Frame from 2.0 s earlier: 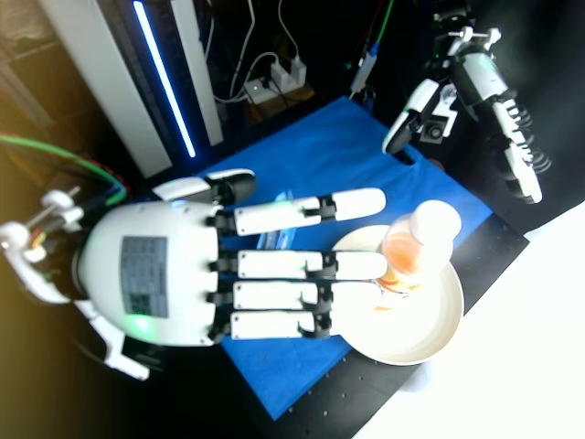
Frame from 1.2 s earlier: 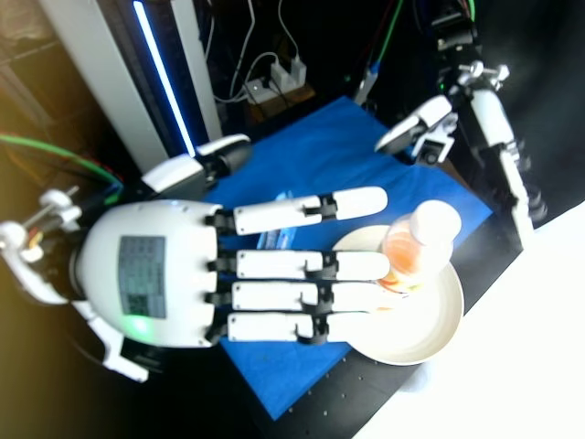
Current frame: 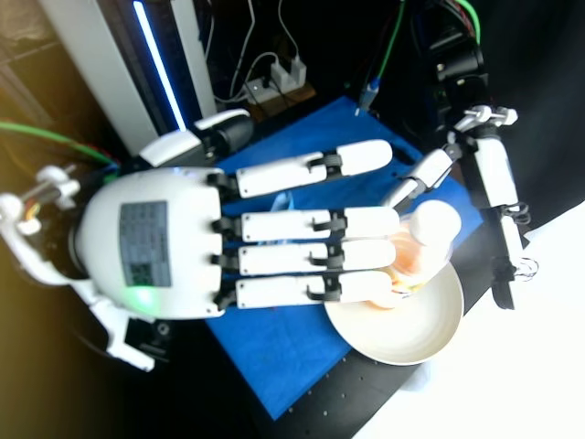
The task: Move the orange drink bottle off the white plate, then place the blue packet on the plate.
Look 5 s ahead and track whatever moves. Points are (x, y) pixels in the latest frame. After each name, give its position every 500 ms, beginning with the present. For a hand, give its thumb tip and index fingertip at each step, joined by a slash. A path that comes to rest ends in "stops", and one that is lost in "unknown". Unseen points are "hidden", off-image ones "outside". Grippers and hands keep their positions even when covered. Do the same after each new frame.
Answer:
orange drink bottle: (409, 256) (408, 256) (395, 249) (405, 245) (401, 190) (377, 152) (352, 114) (348, 129) (348, 147) (348, 149) (353, 152)
left robot hand: (250, 123)/(390, 152) (250, 121)/(392, 150) (249, 122)/(392, 151) (250, 123)/(392, 150) (252, 125)/(393, 151) (254, 127)/(394, 154) (256, 129)/(395, 156) (261, 136)/(393, 166) (264, 140)/(393, 169) (263, 140)/(391, 169) (257, 135)/(389, 166)
right robot hand: (379, 213)/(507, 307) (348, 211)/(456, 327) (360, 218)/(393, 298) (369, 216)/(399, 286) (355, 178)/(394, 236) (338, 138)/(372, 192) (320, 99)/(350, 149) (317, 114)/(347, 162) (318, 131)/(355, 186) (317, 132)/(355, 201) (325, 110)/(392, 186)

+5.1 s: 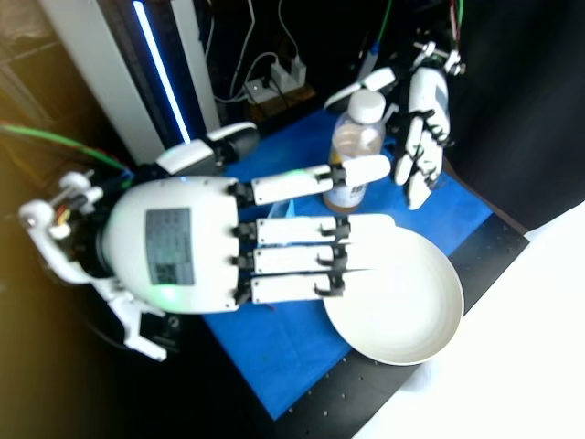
blue packet: (275, 249) (275, 249) (275, 249) (275, 249) (275, 249) (271, 252) (279, 256) (312, 252) (345, 249) (372, 254) (386, 273)
left robot hand: (256, 134)/(388, 166) (230, 153)/(352, 187) (229, 177)/(330, 212) (240, 190)/(323, 220) (260, 203)/(318, 216) (258, 224)/(305, 231) (272, 235)/(314, 238) (306, 232)/(348, 234) (341, 229)/(383, 229) (369, 234)/(410, 235) (384, 252)/(424, 256)
right robot hand: (326, 105)/(399, 183) (338, 107)/(409, 179) (355, 102)/(428, 177) (357, 101)/(427, 175) (349, 100)/(424, 170) (351, 99)/(426, 170) (357, 98)/(434, 167) (359, 97)/(437, 165) (362, 95)/(441, 164) (362, 93)/(443, 162) (358, 91)/(441, 162)

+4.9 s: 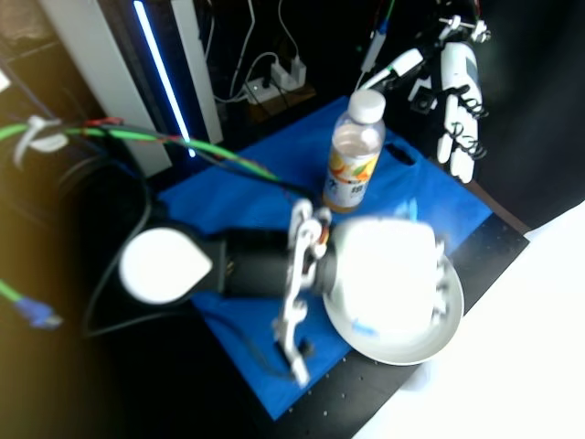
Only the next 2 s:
blue packet: (386, 269) (384, 285) (387, 291) (409, 297) (409, 298)
left robot hand: (384, 249)/(423, 252) (385, 262)/(427, 266) (382, 262)/(442, 267) (370, 241)/(501, 262) (352, 222)/(516, 262)

